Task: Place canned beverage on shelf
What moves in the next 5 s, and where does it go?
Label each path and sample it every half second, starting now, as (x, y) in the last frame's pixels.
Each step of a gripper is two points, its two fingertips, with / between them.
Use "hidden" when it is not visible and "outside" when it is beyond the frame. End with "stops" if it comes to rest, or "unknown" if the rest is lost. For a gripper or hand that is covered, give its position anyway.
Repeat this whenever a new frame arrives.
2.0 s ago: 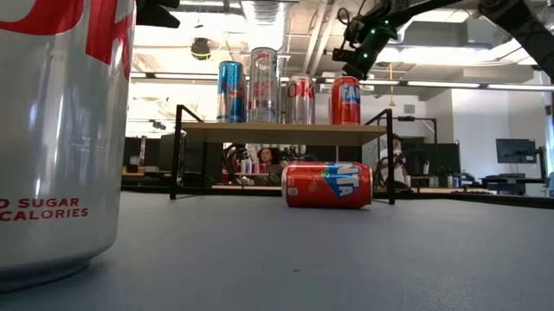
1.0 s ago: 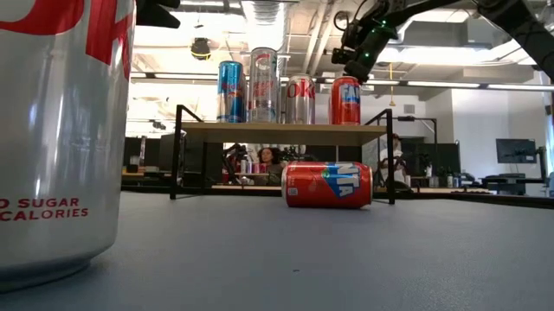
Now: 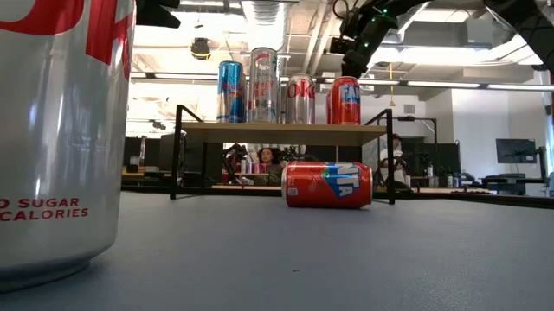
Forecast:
robot's left gripper: (184, 19)/(183, 2) (184, 19)/(183, 2) (184, 19)/(183, 2) (184, 17)/outside outside outside outside outside outside outside outside
robot's right gripper: (335, 94)/(335, 94) (335, 96)/(335, 96) (336, 96)/(336, 96) (344, 42)/(344, 42) outside outside outside outside outside outside outside

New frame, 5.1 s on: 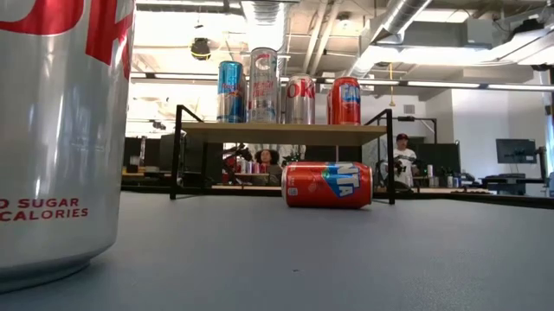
silver Diet Coke can: (45, 121) (45, 121) (45, 121) (45, 121) (60, 122) (112, 124) (140, 125) stops
robot's left gripper: outside outside outside outside (29, 41)/outside (113, 105)/(70, 69) (136, 119)/(101, 90) (111, 127)/(57, 94) (98, 127)/(36, 94) (104, 123)/(48, 90) (104, 122)/(48, 89)
robot's right gripper: outside outside outside outside outside outside outside outside outside outside/(172, 13) outside/(170, 43)

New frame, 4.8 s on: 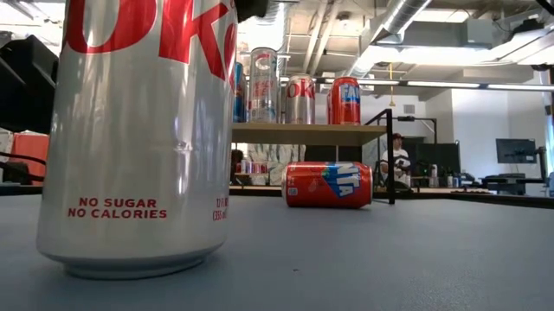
silver Diet Coke can: (140, 125) (142, 124) (160, 123) (273, 87) (302, 50) (312, 59) (315, 81) (319, 88) (316, 87) (310, 89) (312, 92)
robot's left gripper: (104, 122)/(48, 89) (105, 122)/(49, 89) (104, 123)/(49, 89) (104, 123)/(50, 89) (110, 120)/(60, 87) (117, 116)/(74, 85) (133, 106)/(106, 78) (137, 103)/(115, 75) (141, 104)/(122, 77) stops
robot's right gripper: outside/(172, 48) outside/(172, 56) (192, 23)/(205, 72) (291, 7)/(277, 46) outside/(323, 17) (314, 39)/(314, 47) (318, 60)/(319, 65) (323, 70)/(324, 73) (317, 66)/(316, 70) (311, 68)/(311, 72) (308, 67)/(308, 71)

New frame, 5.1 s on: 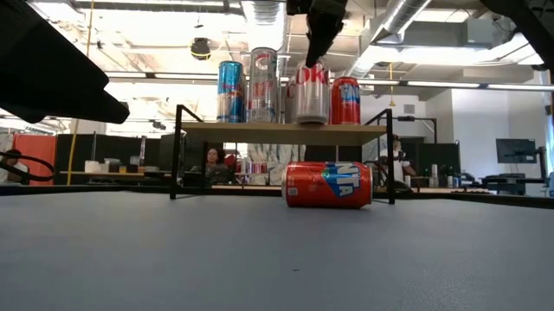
silver Diet Coke can: (313, 92) (313, 93) (313, 93) (313, 93) (313, 93) (313, 93) (313, 93) (303, 92) stops
robot's left gripper: (142, 104)/(123, 77) (142, 105)/(123, 77) (142, 105)/(123, 77) (142, 105)/(123, 78) (141, 104)/(122, 76) (143, 103)/(126, 74) (146, 100)/(132, 72) (147, 99)/(134, 71) stops
robot's right gripper: (308, 67)/(308, 70) (305, 67)/(306, 69) (303, 68)/(305, 67) (313, 35)/(312, 38) (350, 64)/(352, 64) (339, 99)/(339, 99) (330, 101)/(330, 101) (319, 111)/(319, 111) (319, 88)/(319, 88) (316, 94)/(316, 94) (303, 94)/(303, 94)

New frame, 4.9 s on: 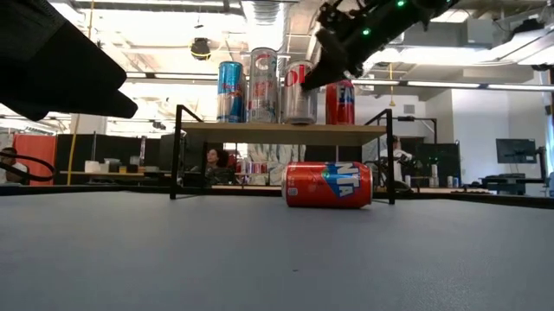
orange Fanta can: (327, 185) (327, 185) (327, 185) (327, 185) (327, 185) (327, 185) (328, 178) (335, 143) (341, 108) (344, 91) (341, 102)
robot's left gripper: (150, 98)/(139, 72) (149, 100)/(138, 73) (150, 100)/(139, 74) (150, 101)/(139, 73) (144, 113)/(126, 85) (172, 131)/(152, 105) (174, 131)/(154, 109) (174, 132)/(155, 109) (175, 132)/(157, 108) (177, 130)/(162, 106) (180, 130)/(169, 108)
robot's right gripper: (304, 89)/(304, 89) (301, 99)/(301, 99) (303, 101)/(303, 101) (303, 101)/(303, 101) (362, 72)/(362, 73) (366, 114)/(361, 118) (344, 181)/(344, 178) (357, 209)/(351, 201) (403, 157)/(386, 145) (368, 87)/(351, 71) (360, 96)/(333, 81)

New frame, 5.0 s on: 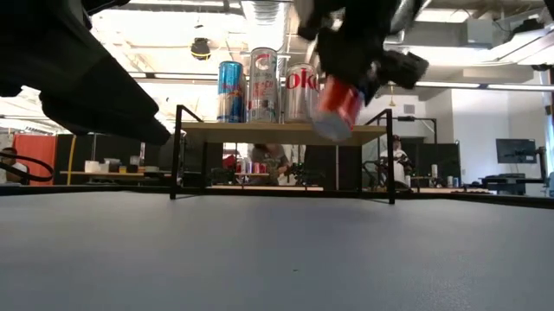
orange Fanta can: (341, 102) (346, 154) (353, 168) (338, 173) (323, 178) (307, 183) (280, 182) (269, 182) stops
robot's left gripper: (180, 130)/(169, 108) (183, 127)/(176, 107) (186, 123)/(182, 105) (183, 127)/(174, 107) (185, 122)/(176, 100) (186, 121)/(179, 99) (226, 57)/(209, 37) (254, 107)/(227, 126) (302, 104)/(274, 127) outside outside
robot's right gripper: (360, 96)/(333, 81) (357, 131)/(326, 121) (365, 153)/(329, 141) (373, 157)/(328, 135) (371, 159)/(328, 127) (382, 159)/(339, 119) (429, 5)/(399, 18) outside outside outside (327, 46)/(283, 33)

